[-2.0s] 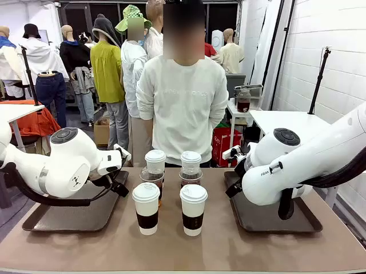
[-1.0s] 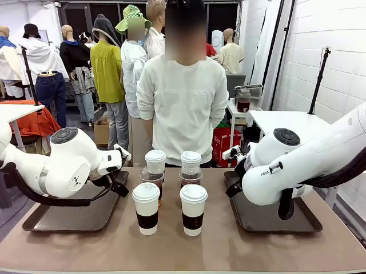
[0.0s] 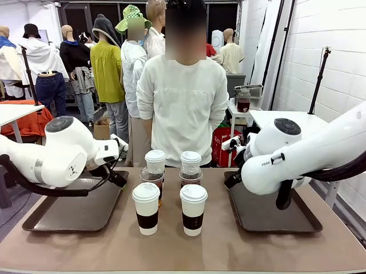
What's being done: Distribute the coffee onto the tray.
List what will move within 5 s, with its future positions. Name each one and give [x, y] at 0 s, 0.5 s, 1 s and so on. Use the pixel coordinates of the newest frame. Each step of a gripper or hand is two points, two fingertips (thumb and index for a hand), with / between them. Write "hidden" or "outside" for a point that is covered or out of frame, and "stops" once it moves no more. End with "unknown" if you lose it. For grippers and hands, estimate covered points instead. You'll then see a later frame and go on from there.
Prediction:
white paper coffee cup with black sleeve: [191, 170] [191, 170] [191, 170] [191, 170] [191, 170] [191, 170] [191, 170] [191, 170] [191, 170] [191, 170] [192, 158]
hand on the left: outside outside outside outside outside outside [152, 161]/[149, 168] [158, 143]/[152, 150] [201, 143]/[192, 150] [197, 153]/[194, 160] [197, 142]/[196, 147]
robot's left gripper: [124, 189]/[109, 179] [119, 169]/[103, 159] [116, 162]/[99, 152] [117, 155]/[101, 145] [108, 147]/[95, 137] [109, 141]/[97, 133] [111, 138]/[99, 130] stops
robot's right gripper: [244, 178]/[227, 188] [237, 160]/[221, 170] [237, 150]/[222, 161] [239, 145]/[226, 154] [242, 138]/[230, 147] stops

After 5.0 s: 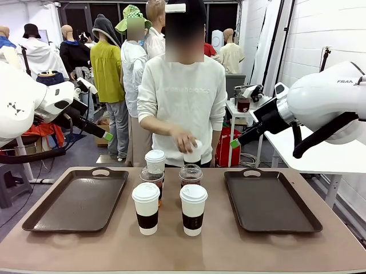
white paper coffee cup with black sleeve: [192, 158] [180, 134] [136, 131] [87, 152] [76, 166] stops
hand on the left: [197, 142]/[196, 147] [184, 116]/[182, 122] [144, 111]/[131, 119] [96, 135]/[77, 140] [86, 154]/[63, 147] [96, 151]/[66, 145] [120, 150]/[101, 148] [134, 154]/[125, 154] [143, 161]/[134, 162] [148, 164]/[142, 168] [153, 160]/[147, 167]
hand on the right: [211, 166]/[211, 172] [210, 166]/[210, 173] [212, 166]/[212, 173] [212, 166]/[212, 172] [213, 166]/[213, 172] [215, 166]/[215, 173] [218, 167]/[218, 174] [219, 167]/[219, 174] [219, 167]/[219, 174] [216, 165]/[216, 172] [213, 164]/[213, 171]
robot's right gripper: [243, 137]/[232, 145] [245, 134]/[237, 143] [238, 140]/[236, 151] [234, 148]/[233, 158] [235, 148]/[234, 159] [228, 161]/[229, 173] [221, 171]/[224, 183] [214, 171]/[216, 182] [214, 171]/[216, 182] [210, 175]/[212, 186] [205, 175]/[207, 186]

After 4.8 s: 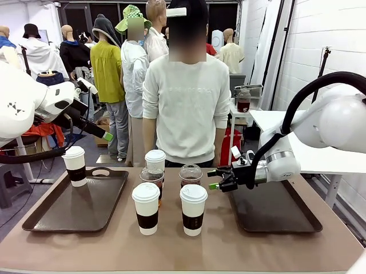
white paper coffee cup with black sleeve: [156, 169] [156, 169] [156, 169] [156, 169] [156, 168] [137, 168] [106, 168] [74, 167] [65, 175] [62, 179] [61, 179]
clear plastic iced coffee cup: [190, 186] [190, 186] [190, 186] [190, 186] [189, 185] [188, 184] [188, 184] [187, 183] [192, 176] [210, 164] [220, 162]
hand on the left: [152, 164]/[149, 170] [154, 154]/[145, 162] [160, 145]/[144, 151] [165, 148]/[149, 152] [165, 152]/[152, 158] [146, 152]/[131, 157] [116, 153]/[97, 153] [86, 153]/[62, 149] [76, 161]/[51, 159] [73, 165]/[48, 163] [138, 147]/[124, 151]
robot's right gripper: [207, 176]/[209, 187] [202, 177]/[203, 188] [197, 182]/[199, 193] [194, 184]/[196, 194] [190, 184]/[192, 194] [188, 184]/[191, 194] [183, 186]/[186, 196] [181, 188]/[183, 195] [185, 179]/[186, 186] [203, 165]/[205, 172] [216, 164]/[218, 172]

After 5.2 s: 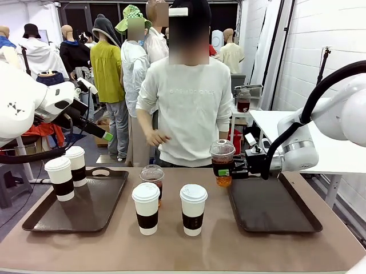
white paper coffee cup with black sleeve: [193, 210] [193, 210] [193, 210] [193, 210] [193, 210] [193, 210] [193, 210] [190, 187] [185, 159] [138, 154] [107, 160]
clear plastic iced coffee cup: [223, 163] [230, 163] [245, 164] [247, 162] [248, 165] [249, 168] [248, 170] [248, 170] [248, 171] [248, 173] [249, 174]
hand on the left: [170, 138]/[162, 144] [161, 165]/[154, 170] [155, 168]/[150, 174] [154, 167]/[149, 173] [159, 159]/[154, 166] [185, 150]/[179, 159] [195, 192]/[181, 206] [193, 179]/[183, 191] [188, 153]/[185, 162] [145, 147]/[132, 153] [117, 153]/[98, 156]
hand on the right: [217, 166]/[217, 172] [219, 167]/[219, 174] [219, 167]/[219, 174] [216, 165]/[216, 172] [211, 165]/[211, 172] [209, 163]/[209, 170] [207, 158]/[207, 165] [208, 159]/[208, 166] [210, 161]/[210, 168] [210, 164]/[210, 171] [212, 166]/[212, 172]
robot's right gripper: [216, 165]/[218, 173] [224, 165]/[225, 172] [239, 167]/[239, 175] [241, 162]/[240, 169] [242, 166]/[241, 173] [243, 169]/[242, 175] [242, 172]/[241, 178] [242, 172]/[240, 177] [245, 176]/[243, 184] [249, 176]/[247, 184] [253, 178]/[251, 185]

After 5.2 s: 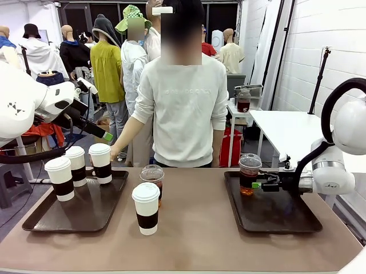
hand on the left: [112, 158]/[93, 159] [112, 163]/[95, 162] [135, 162]/[124, 162] [159, 164]/[154, 170] [155, 164]/[149, 171] [157, 165]/[152, 172] [154, 167]/[149, 174] [148, 169]/[144, 175] [146, 169]/[142, 175] [148, 168]/[144, 174] [149, 167]/[145, 173]
hand on the right: [213, 166]/[213, 172] [215, 166]/[215, 172] [217, 166]/[217, 173] [220, 167]/[220, 174] [220, 168]/[220, 175] [217, 166]/[217, 173] [213, 166]/[213, 173] [209, 163]/[211, 170] [204, 144]/[207, 153] [183, 141]/[182, 150] [161, 162]/[157, 173]
robot's right gripper: [255, 177]/[252, 185] [255, 178]/[252, 185] [262, 169]/[258, 177] [264, 169]/[261, 177] [262, 169]/[260, 178] [253, 172]/[252, 182] [239, 178]/[240, 189] [240, 177]/[241, 188] [232, 176]/[232, 187] [213, 180]/[214, 191] [200, 173]/[197, 183]

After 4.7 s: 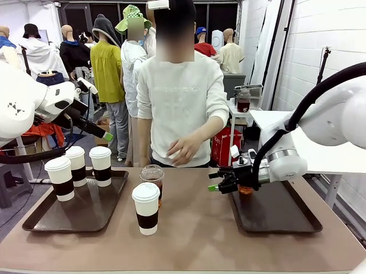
white paper coffee cup with black sleeve: [146, 208] [146, 208] [147, 208] [148, 195] [150, 163] [152, 131] [133, 130] [107, 136] [62, 172] [51, 188] [49, 192]
hand on the left: [149, 167]/[145, 174] [149, 167]/[144, 173] [148, 167]/[144, 173] [150, 158]/[144, 164] [154, 134]/[145, 143] [158, 110]/[146, 121] [141, 109]/[124, 120] [118, 116]/[96, 122] [77, 154]/[48, 155] [64, 169]/[36, 173] [61, 173]/[33, 179]
hand on the right: [170, 147]/[167, 155] [156, 172]/[150, 185] [150, 183]/[144, 198] [151, 171]/[145, 186] [152, 141]/[147, 152] [153, 111]/[150, 118] [157, 113]/[153, 119] [166, 121]/[164, 126] [200, 149]/[203, 157] [214, 156]/[217, 165] [214, 158]/[217, 166]
robot's right gripper: [208, 177]/[207, 188] [195, 174]/[191, 184] [198, 174]/[195, 184] [203, 175]/[202, 186] [203, 175]/[202, 186] [199, 174]/[198, 185] [185, 179]/[184, 189] [176, 181]/[175, 191] [175, 181]/[174, 192] [175, 181]/[174, 191] [168, 183]/[166, 193]

